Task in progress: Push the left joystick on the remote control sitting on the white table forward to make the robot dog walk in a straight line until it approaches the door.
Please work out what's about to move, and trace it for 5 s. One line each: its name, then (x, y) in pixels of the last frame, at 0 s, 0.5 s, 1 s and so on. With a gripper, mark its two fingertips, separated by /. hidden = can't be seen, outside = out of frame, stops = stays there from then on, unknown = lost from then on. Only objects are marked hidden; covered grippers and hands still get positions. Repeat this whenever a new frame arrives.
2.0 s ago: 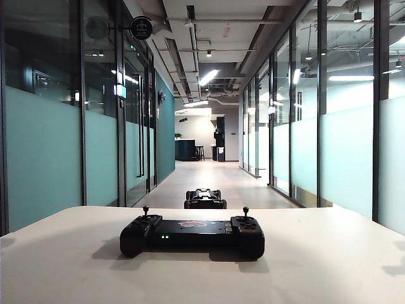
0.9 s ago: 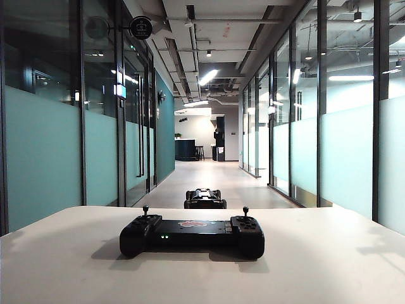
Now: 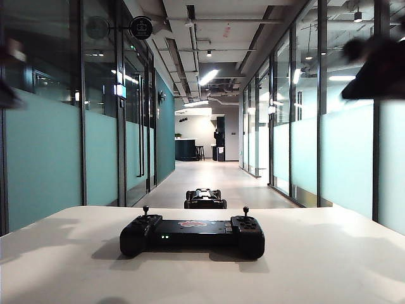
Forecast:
black remote control: (192, 236) (192, 236) (192, 236) (192, 236) (192, 236) (192, 236) (191, 236) (188, 237) (187, 240) (205, 234) (213, 232)
robot's left gripper: (19, 103)/(19, 103) (65, 135)/(65, 135) (100, 149)/(100, 149) (121, 142)/(121, 142) (123, 144)/(123, 144) (123, 144)/(123, 144) (123, 144)/(123, 144) (123, 144)/(123, 144) (124, 145)/(124, 145) (134, 176)/(134, 176) (162, 196)/(162, 196)
robot's right gripper: (341, 96)/(342, 96) (315, 143)/(316, 143) (268, 188)/(270, 188) (230, 207)/(270, 212) (222, 226)/(272, 232) (224, 233)/(272, 240) (222, 236)/(259, 242) (230, 237)/(255, 240) (234, 235)/(258, 238) (251, 232)/(275, 237) (254, 231)/(279, 236)

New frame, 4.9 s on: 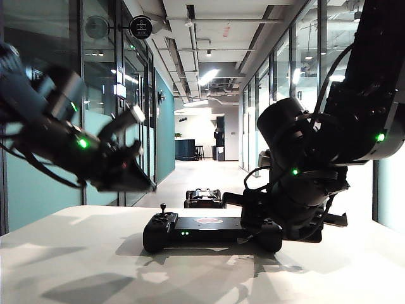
black robot dog: (205, 201) (205, 201) (205, 201) (205, 201) (204, 200) (203, 197) (203, 192) (204, 188) (205, 184) (205, 181) (205, 177)
robot's left gripper: (156, 190)/(156, 190) (166, 210)/(166, 210) (173, 211)/(173, 211) stops

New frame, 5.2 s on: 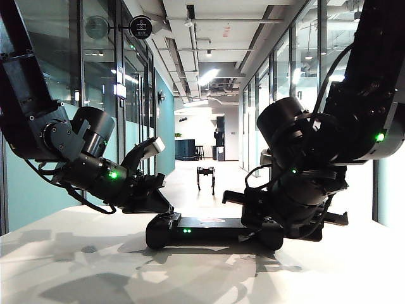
robot's left gripper: (173, 210)/(173, 210) (173, 210)/(173, 210) (170, 205)/(170, 205) (138, 174)/(138, 174) (127, 129)/(127, 129) (85, 105)/(85, 105) (29, 68)/(29, 68) outside outside outside outside
robot's right gripper: (255, 229)/(280, 234) (255, 229)/(280, 234) (255, 230)/(280, 234) (248, 231)/(283, 234) (275, 185)/(275, 185) (300, 133)/(301, 133) (307, 86)/(308, 86) (333, 75)/(334, 75) (370, 80)/(371, 80) (396, 77)/(397, 77) outside

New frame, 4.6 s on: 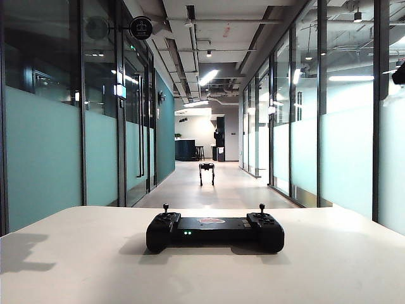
robot's right gripper: (397, 76)/(398, 76) outside outside outside outside outside stops

